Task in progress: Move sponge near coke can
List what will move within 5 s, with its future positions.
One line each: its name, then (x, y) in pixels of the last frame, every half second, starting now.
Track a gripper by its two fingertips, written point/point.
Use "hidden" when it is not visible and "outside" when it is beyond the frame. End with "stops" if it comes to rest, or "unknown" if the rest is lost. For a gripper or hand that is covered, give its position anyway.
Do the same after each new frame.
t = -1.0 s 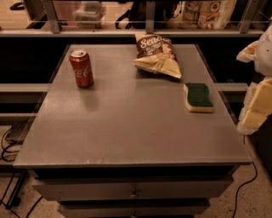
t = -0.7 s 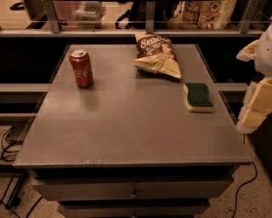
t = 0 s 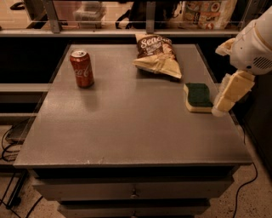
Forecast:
green and yellow sponge: (198, 98) (198, 98) (198, 98) (198, 98) (198, 98) (198, 98) (194, 86) (189, 74) (185, 76) (158, 79) (125, 78)
robot gripper with yellow fingers: (217, 112)/(218, 51) (214, 112)/(216, 53) (206, 112)/(212, 57) (198, 112)/(206, 64) (192, 116)/(200, 73) (189, 116)/(194, 84) (184, 101)/(189, 73) (179, 88)/(183, 60) (176, 91)/(179, 62) (150, 92)/(155, 64) (119, 91)/(123, 64)

